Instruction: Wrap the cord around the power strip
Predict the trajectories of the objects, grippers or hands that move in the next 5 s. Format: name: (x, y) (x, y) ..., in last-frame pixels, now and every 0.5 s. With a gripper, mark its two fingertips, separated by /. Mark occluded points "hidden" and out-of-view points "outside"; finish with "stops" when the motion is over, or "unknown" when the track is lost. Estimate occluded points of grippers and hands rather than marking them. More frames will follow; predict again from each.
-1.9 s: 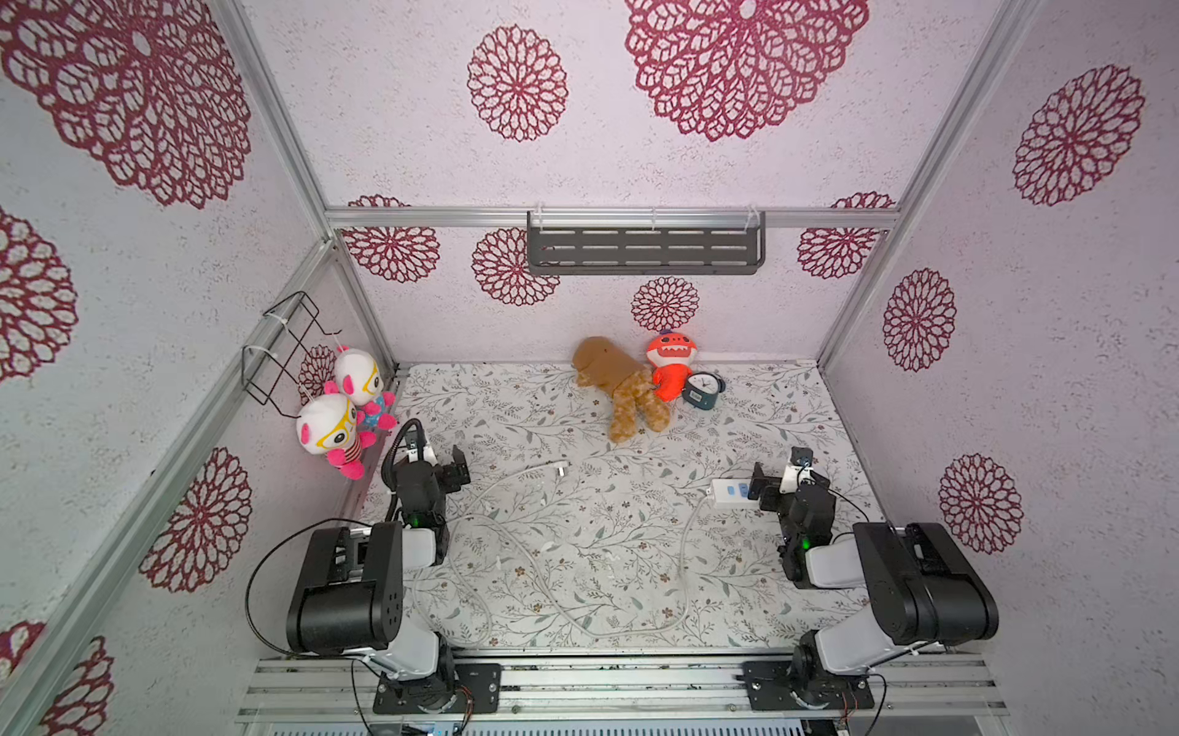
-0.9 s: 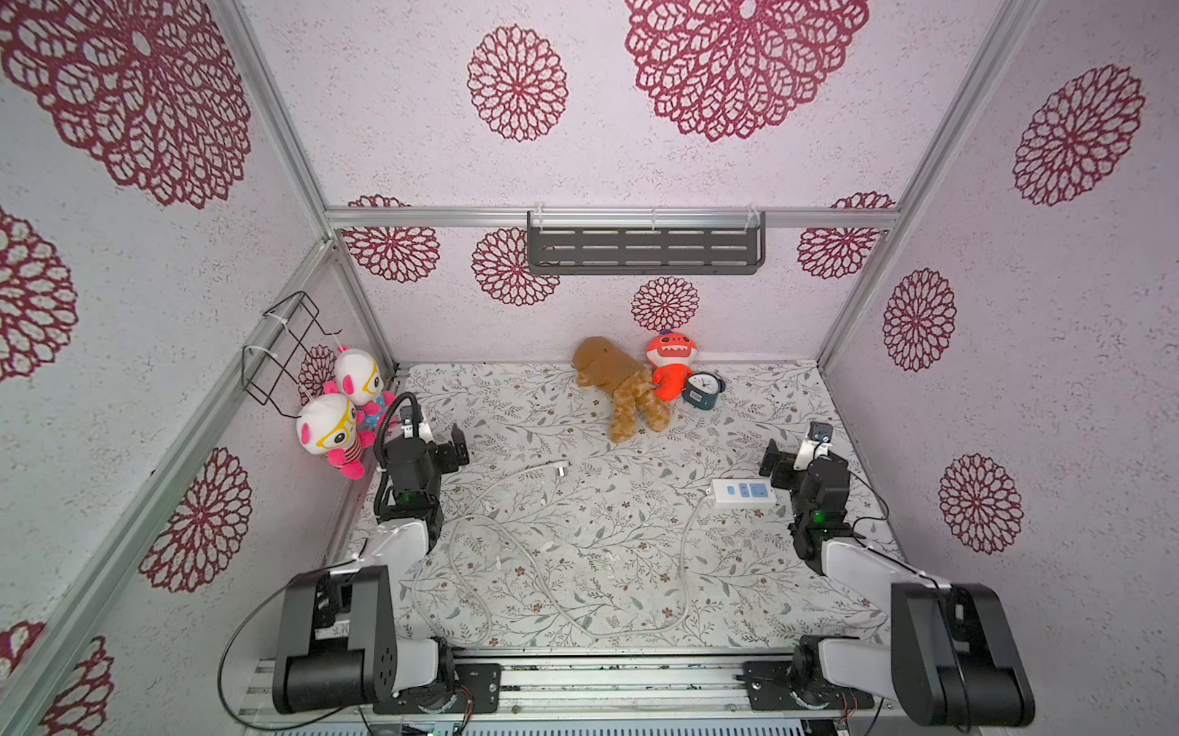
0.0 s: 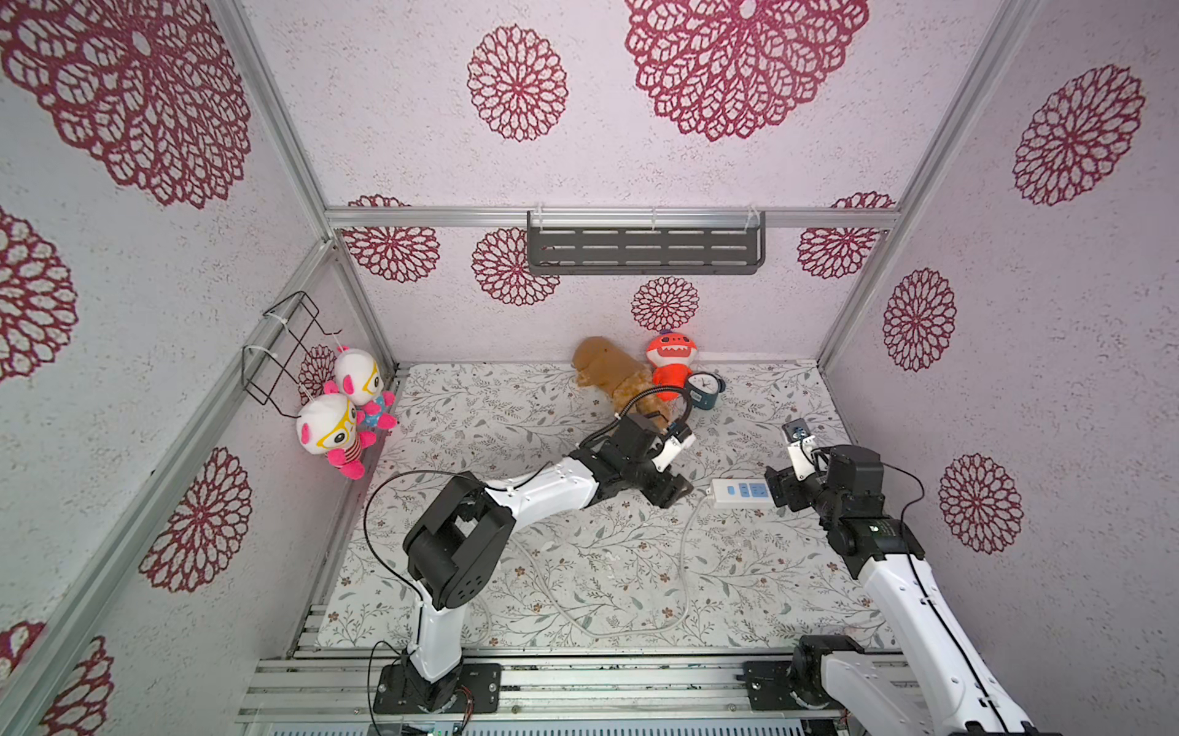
white power strip with blue sockets: (744, 491) (744, 491) (744, 491) (744, 491) (744, 491) (734, 493) (682, 490) (674, 489) (674, 489) (674, 489) (679, 458)
robot's left gripper: (671, 469)/(692, 489) (667, 507)/(688, 530) (650, 487)/(674, 514) (620, 486)/(646, 512) (608, 479)/(635, 504) (605, 471)/(631, 496) (589, 460)/(617, 485) (584, 457)/(614, 481) (578, 462)/(608, 486) stops
robot's right gripper: (768, 469)/(815, 452) (740, 512)/(757, 480) (742, 508)/(753, 474) (743, 501)/(749, 469) (737, 504)/(742, 474) (722, 511)/(726, 488) (664, 506)/(671, 474) (675, 516)/(680, 479) (694, 503)/(698, 468) (693, 508)/(694, 479) (694, 495)/(698, 471)

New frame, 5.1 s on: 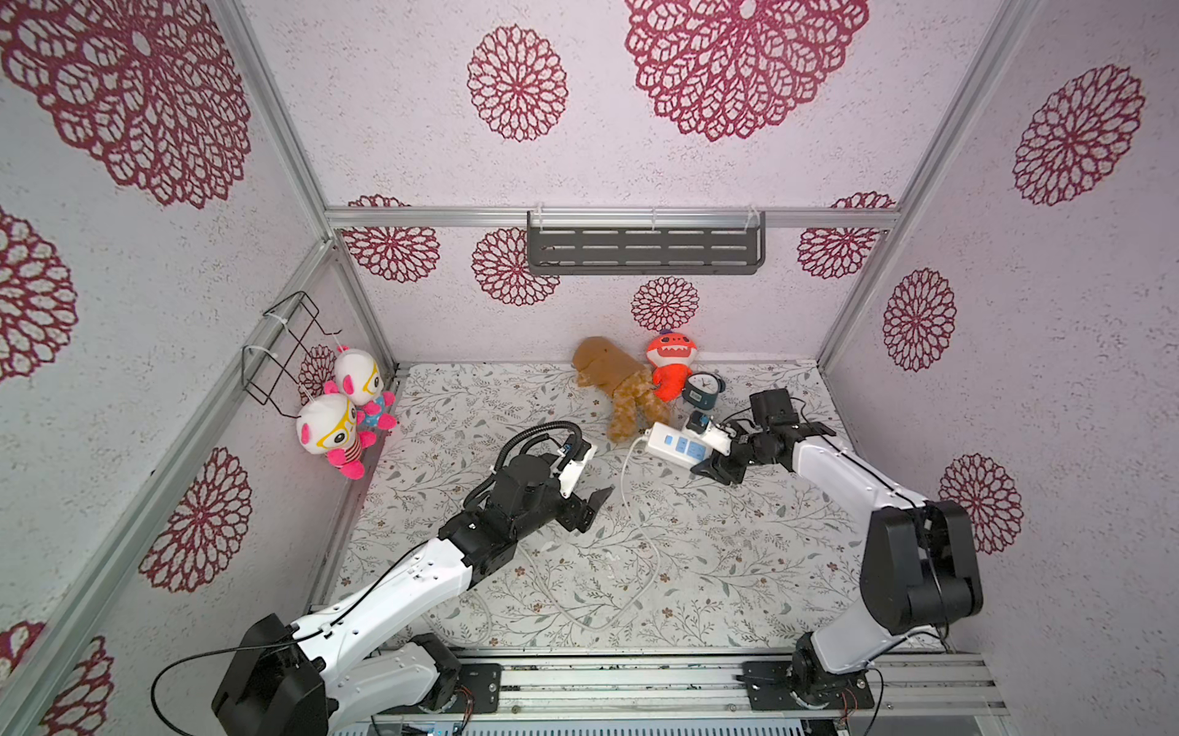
white power strip with blue sockets: (680, 449) (698, 396) (714, 376) (740, 353) (763, 335) (738, 388) (702, 460) (648, 488) (631, 482) (647, 450) (687, 404)
white power cord: (569, 546) (575, 527) (578, 516) (592, 501) (604, 486) (599, 488) (581, 497) (567, 493) (565, 493) (571, 490) (579, 483)
robot's left gripper: (575, 462)/(609, 490) (607, 460)/(639, 487) (631, 452)/(657, 471) (657, 458)/(661, 461) (698, 469)/(700, 472) (705, 463)/(706, 467) (681, 453)/(682, 457) (651, 409)/(652, 413) (648, 416)/(649, 419) (632, 394)/(634, 396) (642, 430)/(644, 431)
robot's right gripper: (694, 470)/(703, 446) (704, 421)/(723, 399) (711, 409)/(732, 386) (718, 378)/(744, 361) (751, 359)/(783, 355) (732, 421)/(759, 405) (699, 483)/(713, 456) (662, 513)/(667, 480) (639, 507)/(642, 471) (644, 479)/(658, 445) (679, 428)/(709, 407)

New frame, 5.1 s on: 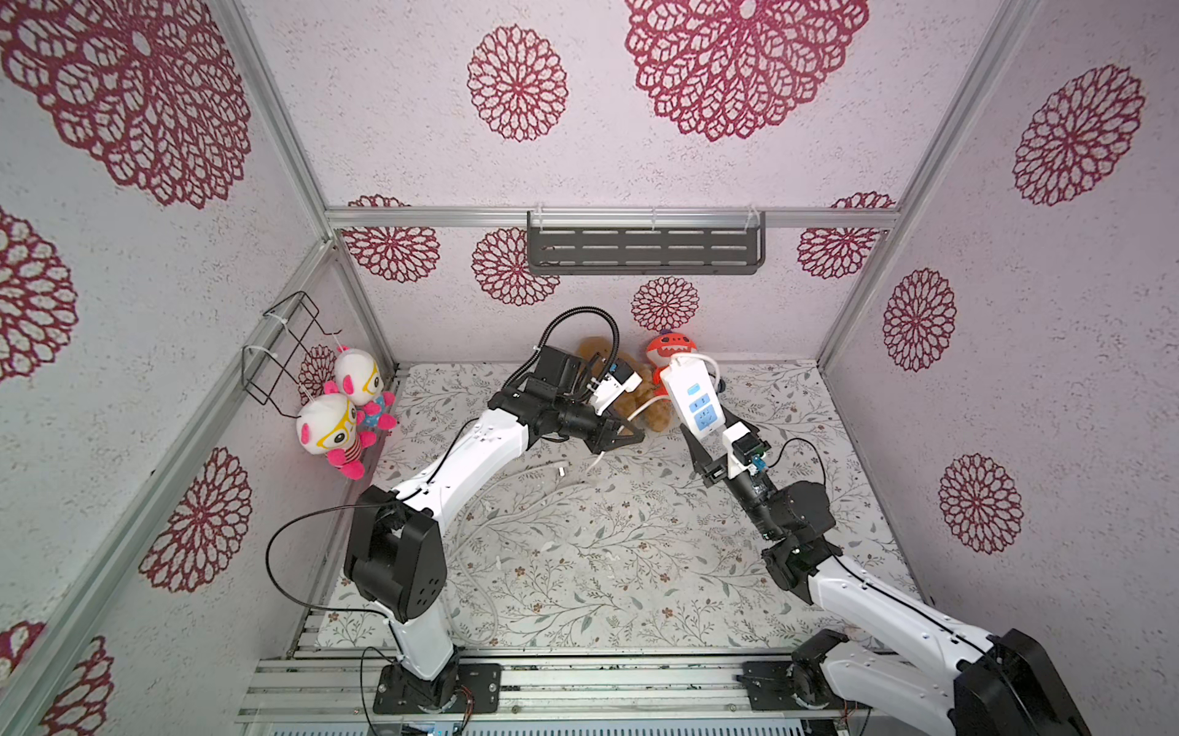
white power strip with blue sockets: (693, 397) (706, 399) (704, 416) (675, 473) (658, 494) (664, 490) (679, 471) (693, 448) (705, 427) (730, 398) (730, 400)
white power cord: (580, 482) (585, 485) (588, 491) (579, 495) (575, 496) (575, 495) (579, 497) (584, 495) (590, 493) (601, 489) (604, 489)
robot's left gripper: (641, 436)/(642, 437) (645, 458)/(646, 460) (666, 475)/(667, 478) (663, 455)/(664, 458) (652, 438)/(653, 441) (656, 436)/(657, 438) (672, 444)/(674, 447) (675, 430)/(678, 434) (672, 444)/(676, 448) (677, 476)/(680, 478) (664, 468)/(666, 469)
robot's right gripper: (684, 424)/(715, 405) (706, 421)/(738, 408) (702, 442)/(728, 423) (677, 505)/(688, 475) (664, 519)/(671, 486) (670, 517)/(682, 484) (680, 500)/(698, 470) (690, 476)/(714, 449) (699, 456)/(727, 432) (718, 427)/(750, 411) (737, 420)/(769, 407)

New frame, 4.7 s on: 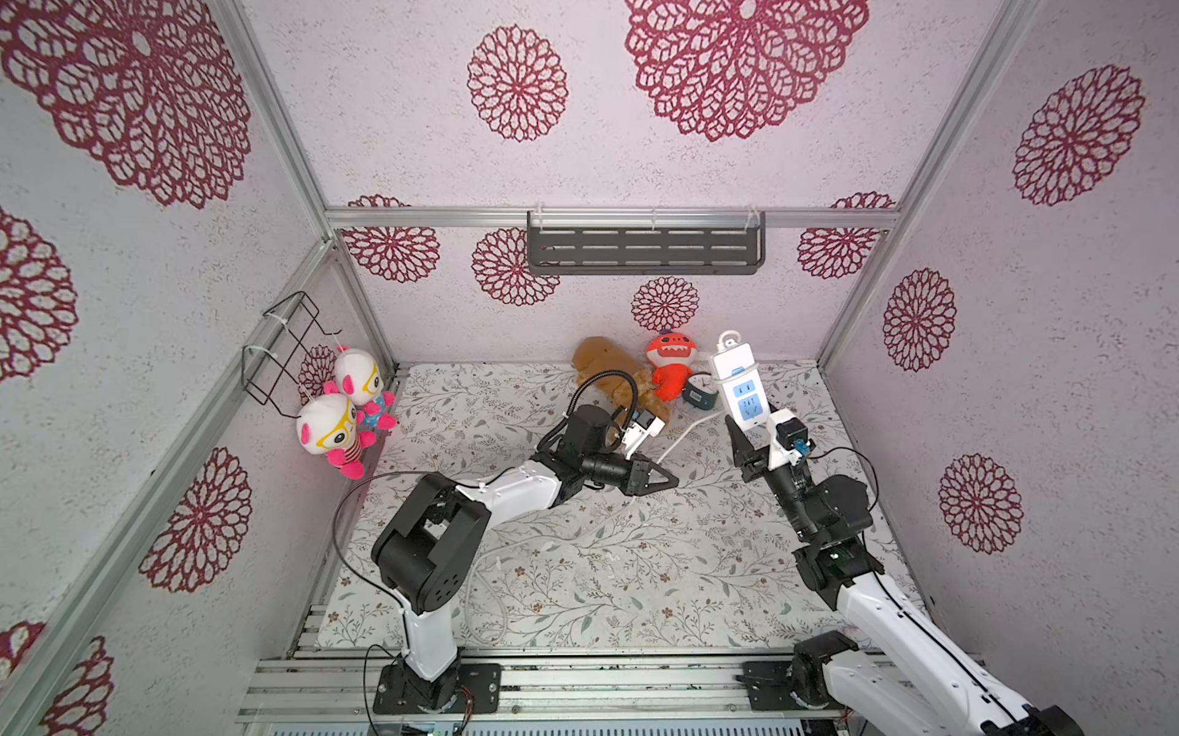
white power strip with blue sockets: (741, 388) (725, 406) (701, 441) (665, 480) (642, 496) (652, 477) (672, 446) (707, 417) (708, 425) (689, 455) (661, 481)
white power cord: (606, 488) (603, 490) (595, 494) (586, 500) (580, 502) (583, 501) (588, 495) (599, 490) (602, 492) (599, 498) (590, 502)
robot's left gripper: (676, 483)/(677, 484) (659, 475)/(661, 477) (678, 461)/(679, 464) (653, 448)/(654, 451) (648, 445)/(654, 454) (649, 466)/(657, 475) (653, 483)/(659, 487) (649, 490)/(650, 491) (657, 494)/(658, 496) (661, 467)/(662, 470) (648, 459)/(649, 462)
robot's right gripper: (730, 416)/(763, 403) (735, 424)/(765, 411) (699, 466)/(719, 443) (664, 519)/(670, 486) (656, 521)/(662, 484) (660, 505)/(673, 470) (669, 473)/(689, 443) (704, 445)/(732, 425) (720, 439)/(748, 422) (688, 477)/(705, 453) (666, 516)/(673, 484)

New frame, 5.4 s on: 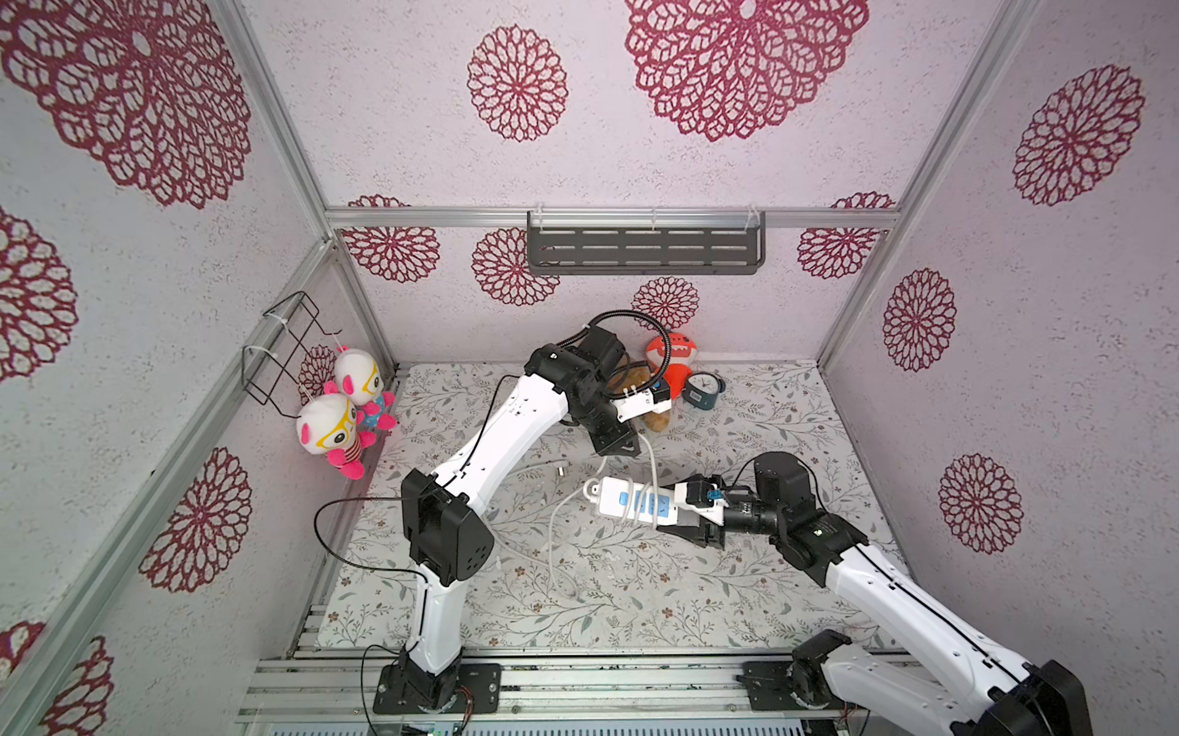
white power strip with blue sockets: (637, 502) (630, 508) (632, 486) (654, 458) (680, 421) (698, 421) (702, 443) (702, 434) (693, 441) (678, 466) (661, 493)
white power cord: (582, 506) (580, 510) (578, 506) (588, 502) (599, 489) (606, 491) (606, 497) (608, 495) (605, 496) (594, 508) (580, 523)
robot's left gripper: (633, 445)/(637, 454) (637, 451)/(643, 461) (634, 473)/(644, 482) (628, 492)/(634, 496) (631, 497)/(633, 498) (651, 488)/(652, 490) (667, 474)/(668, 477) (670, 494)/(671, 497) (668, 494)/(669, 497) (664, 454)/(667, 463) (613, 459)/(626, 482)
robot's right gripper: (656, 527)/(659, 493) (649, 533)/(649, 496) (651, 510)/(654, 473) (668, 485)/(676, 451) (689, 452)/(706, 427) (702, 448)/(722, 427) (695, 464)/(714, 441) (695, 460)/(715, 443) (695, 463)/(713, 446) (681, 511)/(692, 486) (676, 519)/(684, 491)

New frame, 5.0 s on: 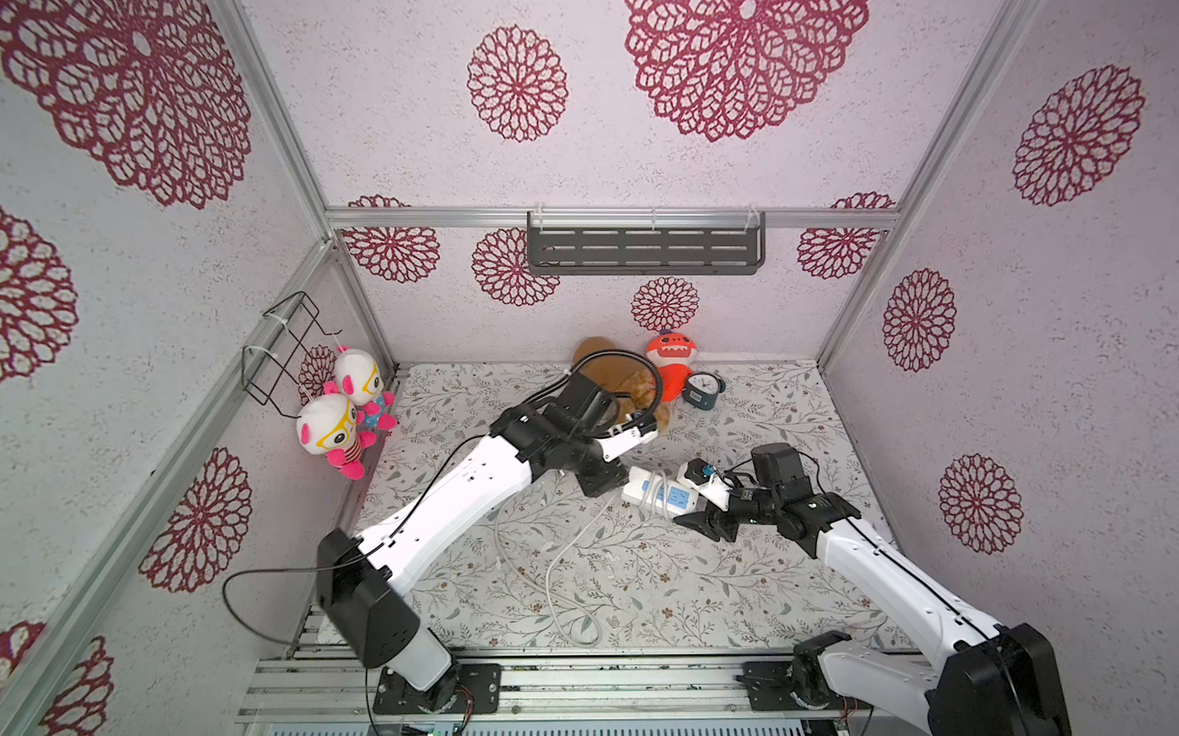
white power strip with blue sockets: (661, 493) (655, 487) (650, 478) (670, 463) (674, 467) (667, 483) (660, 500) (660, 494) (657, 491) (654, 488) (648, 482)
white power cord: (580, 523) (579, 526) (580, 528) (593, 519) (598, 514) (598, 513) (597, 512) (597, 507) (594, 504) stops
robot's left gripper: (613, 459)/(626, 482) (569, 505)/(593, 519) (582, 547)/(605, 554) (613, 551)/(616, 553) (640, 518)/(642, 521) (655, 485)/(656, 489) (639, 463)/(640, 466) (637, 457)/(638, 460) (634, 450)/(636, 455) (623, 448)/(624, 451) (625, 421)/(632, 440)
robot's right gripper: (676, 519)/(684, 491) (667, 512)/(675, 485) (665, 503)/(674, 477) (677, 488)/(690, 467) (691, 475)/(709, 458) (685, 490)/(700, 468) (673, 527)/(679, 498) (673, 519)/(681, 487) (669, 515)/(677, 483) (669, 513)/(677, 480) (667, 507)/(673, 473)

